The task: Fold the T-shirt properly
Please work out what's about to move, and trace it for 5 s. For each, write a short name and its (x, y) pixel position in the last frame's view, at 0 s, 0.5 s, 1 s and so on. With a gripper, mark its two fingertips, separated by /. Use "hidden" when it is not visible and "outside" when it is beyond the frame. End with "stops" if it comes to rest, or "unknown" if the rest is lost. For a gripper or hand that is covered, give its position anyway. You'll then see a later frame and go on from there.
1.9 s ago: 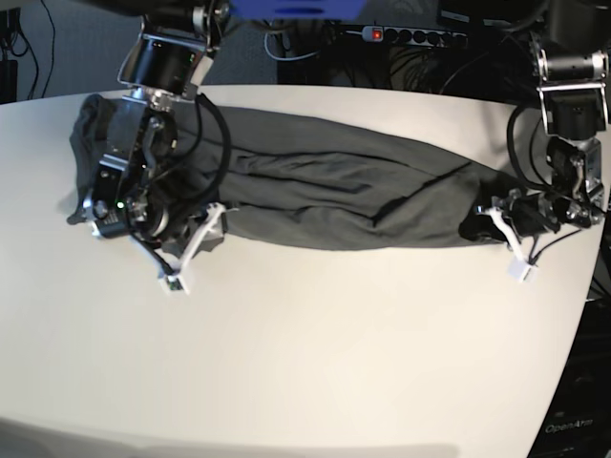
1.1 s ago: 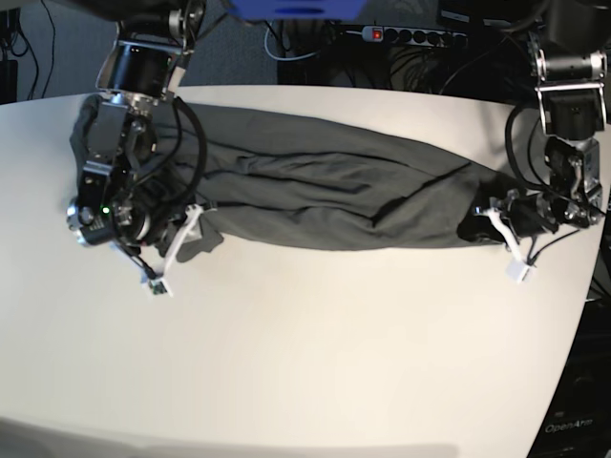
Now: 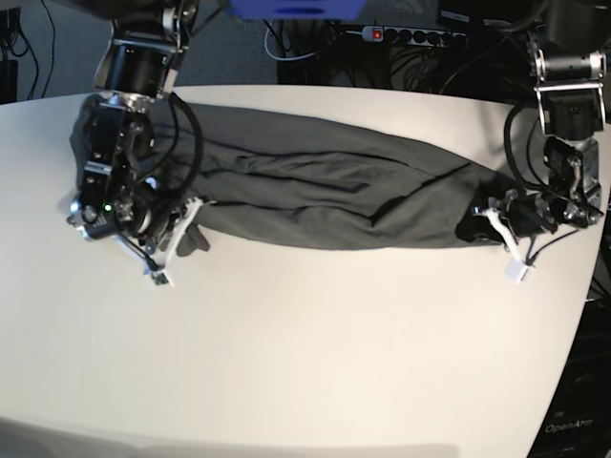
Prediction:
left gripper: (182, 223)/(177, 227) (172, 219)/(166, 222) (171, 196)/(165, 200) (170, 172)/(164, 176) (169, 150)/(162, 152) (167, 120)/(159, 122) (158, 127)/(150, 128) (133, 147)/(125, 148) (132, 162)/(124, 164) (137, 175)/(130, 177) (143, 189)/(135, 191)

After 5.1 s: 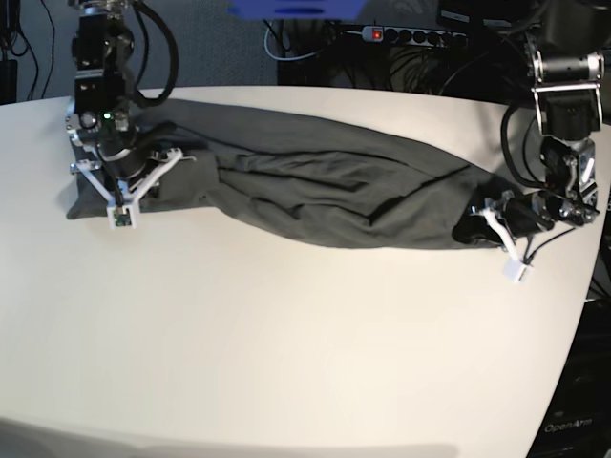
dark grey T-shirt: (277, 173) (278, 168) (277, 169) (276, 187) (277, 195) (284, 189) (272, 191) stops
left gripper: (144, 192)/(136, 194) (153, 151)/(145, 153) (153, 144)/(145, 146) (151, 184)/(144, 187) (153, 203)/(146, 207) (155, 205)/(148, 209) stops
right gripper: (453, 236)/(453, 230) (452, 236)/(453, 231) (453, 236)/(454, 230) (459, 233)/(460, 227) (466, 230)/(467, 224) (511, 216)/(512, 210) (595, 157)/(595, 138) (586, 167)/(586, 146) (570, 197)/(570, 180) (536, 216)/(538, 202) (520, 202)/(523, 186)

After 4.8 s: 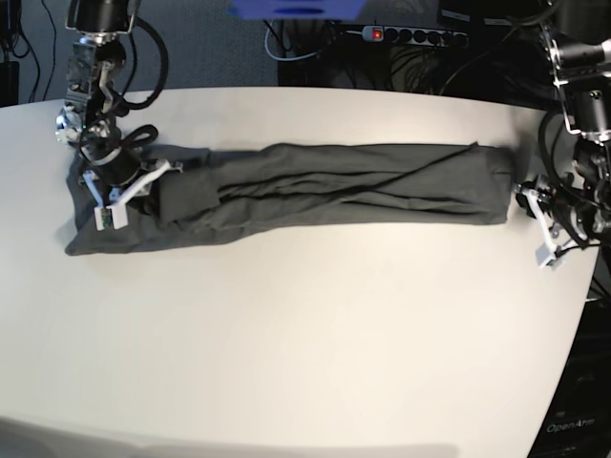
dark grey T-shirt: (272, 191) (272, 191) (272, 191) (272, 191) (272, 192) (271, 192) (268, 192) (265, 194) (268, 202) (263, 210) (243, 212)
left gripper: (154, 209)/(147, 213) (154, 209)/(147, 213) (154, 209)/(148, 213) (155, 209)/(148, 213) (155, 210)/(149, 214) (156, 210)/(149, 214) (156, 210)/(149, 214) (156, 212)/(149, 216) (159, 220)/(152, 223) stops
right gripper: (517, 202)/(521, 188) (523, 200)/(525, 182) (508, 199)/(511, 180) (494, 198)/(498, 179) (481, 203)/(487, 180) (474, 202)/(479, 181) (456, 196)/(460, 185) (444, 201)/(445, 195) (446, 216)/(447, 210) (438, 252)/(438, 245) (376, 257)/(376, 250)

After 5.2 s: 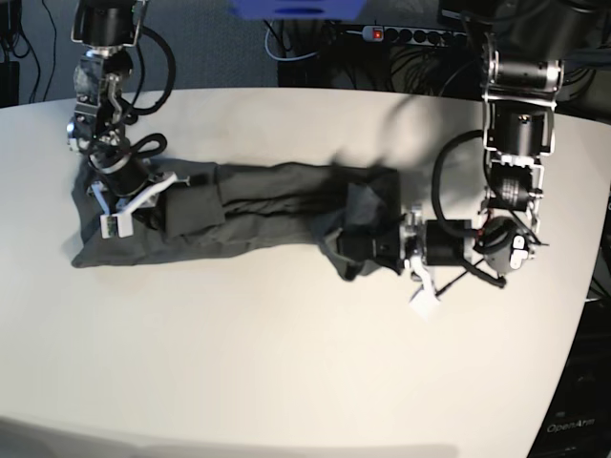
dark grey T-shirt: (234, 212) (222, 212) (218, 212) (218, 213) (218, 213) (219, 214) (221, 215) (221, 215) (221, 215) (222, 211) (225, 195)
left gripper: (160, 224)/(154, 228) (162, 225)/(155, 229) (162, 225)/(156, 229) (162, 225)/(156, 229) (163, 226)/(157, 229) (165, 226)/(158, 230) (167, 227)/(160, 231) (167, 227)/(160, 231) (167, 227)/(160, 231) (163, 220)/(156, 224) (142, 191)/(128, 196)
right gripper: (339, 247)/(339, 240) (275, 243)/(276, 236) (243, 233)/(244, 226) (238, 238)/(239, 232) (236, 247)/(237, 240) (236, 259)/(238, 251) (227, 266)/(229, 258) (272, 248)/(274, 239) (297, 217)/(299, 208) (317, 210)/(320, 202) (330, 217)/(333, 209)

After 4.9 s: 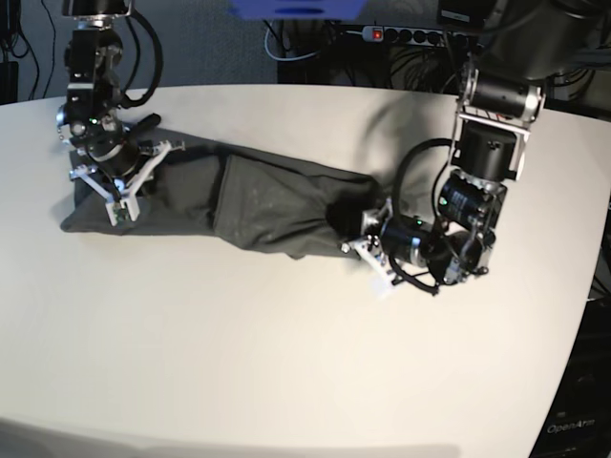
dark grey T-shirt: (224, 196) (226, 193) (232, 193) (237, 193) stops
left gripper: (149, 190)/(138, 195) (116, 195)/(84, 202) (91, 201)/(50, 212) (74, 213)/(28, 226) (81, 202)/(44, 208) (84, 205)/(57, 204) (86, 208)/(70, 200) (96, 199)/(84, 191) (118, 196)/(106, 181) (139, 201)/(126, 183) (131, 199)/(125, 191)
right gripper: (327, 217)/(330, 209) (340, 218)/(343, 210) (344, 218)/(347, 211) (352, 218)/(355, 210) stops

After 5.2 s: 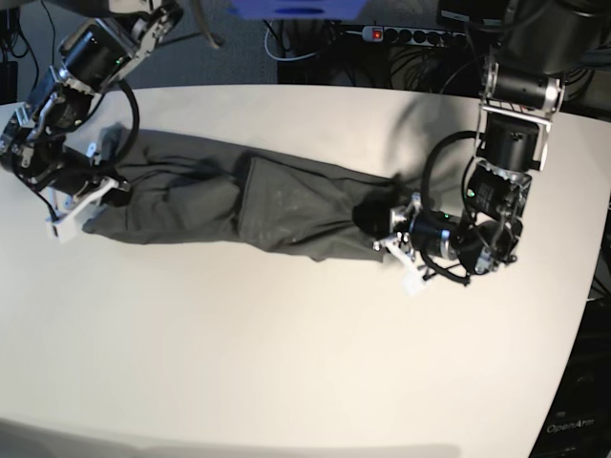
dark grey T-shirt: (240, 197) (241, 197) (254, 198) (272, 201) (291, 203) (303, 204) (315, 202) (319, 203) (318, 198) stops
left gripper: (128, 198)/(124, 194) (133, 198)/(129, 197) (168, 191)/(164, 194) (216, 194)/(212, 198) (265, 209)/(261, 212) (303, 217)/(300, 221) (350, 212)/(347, 217) (363, 220)/(361, 225) (365, 224)/(362, 229) (360, 225)/(357, 230) (357, 226)/(354, 231)
right gripper: (353, 218)/(356, 210) (353, 218)/(356, 210) (353, 218)/(356, 210) (353, 218)/(356, 210) (353, 218)/(356, 210) (354, 217)/(356, 210) (356, 217)/(358, 209) (356, 211)/(358, 203) (364, 190)/(367, 182) (379, 210)/(382, 202) (388, 262)/(390, 256)

